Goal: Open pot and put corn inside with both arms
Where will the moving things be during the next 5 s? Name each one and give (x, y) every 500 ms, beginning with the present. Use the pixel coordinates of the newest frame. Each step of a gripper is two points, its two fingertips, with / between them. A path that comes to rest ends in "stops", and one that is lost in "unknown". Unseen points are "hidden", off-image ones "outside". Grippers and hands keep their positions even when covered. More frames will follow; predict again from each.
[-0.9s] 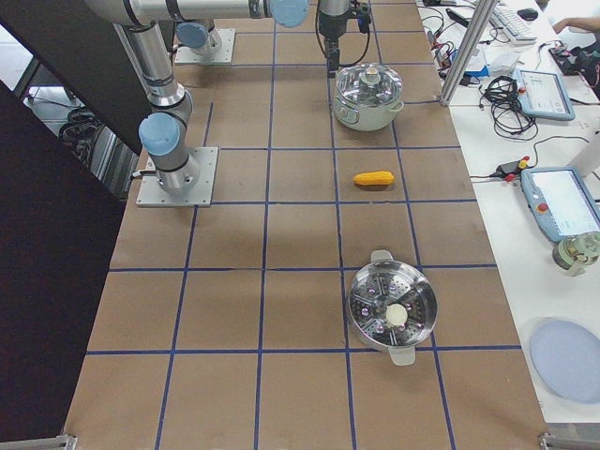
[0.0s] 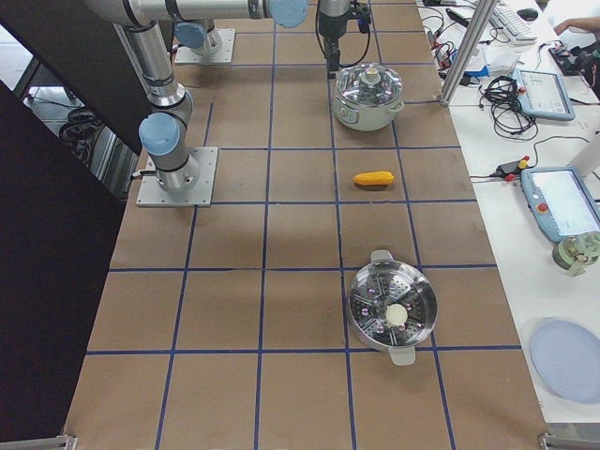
yellow corn cob: (373, 178) (373, 178) (373, 178) (373, 178) (373, 174) (372, 171) (362, 154) (353, 135) (358, 126) (365, 109) (371, 87)
glass pot lid: (368, 82) (368, 82) (368, 82) (368, 82) (368, 82) (368, 82) (368, 82) (369, 82) (370, 80) (374, 63) (372, 38)
left gripper: (332, 77)/(332, 71) (341, 97)/(341, 91) (362, 142)/(361, 134) (381, 183)/(380, 174) (379, 180)/(378, 172) (376, 178)/(376, 169) (365, 161)/(366, 152) (355, 143)/(356, 134) (360, 132)/(361, 123) (367, 116)/(367, 107) (373, 93)/(373, 85)
right gripper: outside outside outside (374, 60)/(374, 54) (373, 69)/(373, 62) (371, 78)/(371, 71) (371, 78)/(371, 73) (371, 77)/(371, 73) (373, 75)/(373, 70) (376, 58)/(376, 53) (375, 33)/(375, 28)

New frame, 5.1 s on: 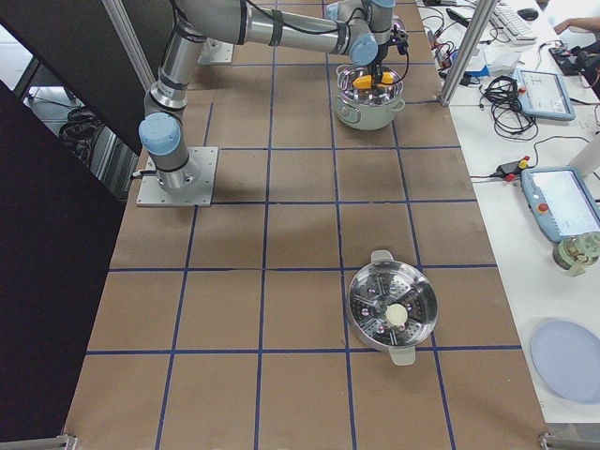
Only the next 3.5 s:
yellow corn cob: (373, 81) (370, 85) (369, 90) stops
glass pot lid: (372, 31) (363, 39) (358, 45) stops
left gripper: (375, 86)/(375, 79) (372, 91)/(372, 83) (370, 86)/(370, 78) (367, 75)/(367, 68) (345, 73)/(345, 67) (324, 71)/(324, 65) (320, 70)/(320, 64) (319, 69)/(319, 64)
right gripper: (374, 25)/(374, 21) (365, 35)/(365, 30) (360, 38)/(360, 33) (359, 37)/(359, 31) outside outside outside outside

